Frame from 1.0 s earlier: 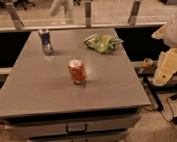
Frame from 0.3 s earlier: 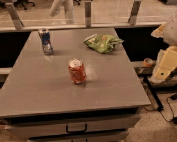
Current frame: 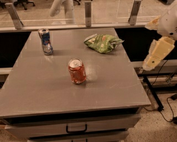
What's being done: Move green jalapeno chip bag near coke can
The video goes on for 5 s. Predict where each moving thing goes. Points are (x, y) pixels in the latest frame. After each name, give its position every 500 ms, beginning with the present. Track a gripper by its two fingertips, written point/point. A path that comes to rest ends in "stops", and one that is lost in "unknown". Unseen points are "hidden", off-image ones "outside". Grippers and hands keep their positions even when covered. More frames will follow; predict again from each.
green jalapeno chip bag: (103, 43) (103, 43) (103, 43) (102, 43) (101, 43) (99, 44) (97, 44) (96, 52) (98, 59) (101, 64) (103, 68)
robot gripper: (146, 68)/(146, 27) (131, 57)/(136, 22) (122, 54)/(129, 25) (115, 53)/(121, 30) (108, 52)/(112, 36) (103, 51)/(106, 41) (103, 49)/(104, 45) (104, 51)/(104, 47) (106, 57)/(106, 52) (107, 62)/(106, 53) (108, 67)/(105, 54)

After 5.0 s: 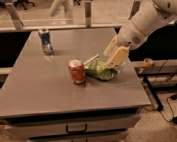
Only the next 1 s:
robot gripper: (108, 67)/(105, 54) (121, 63)/(124, 38) (135, 59)/(143, 23)

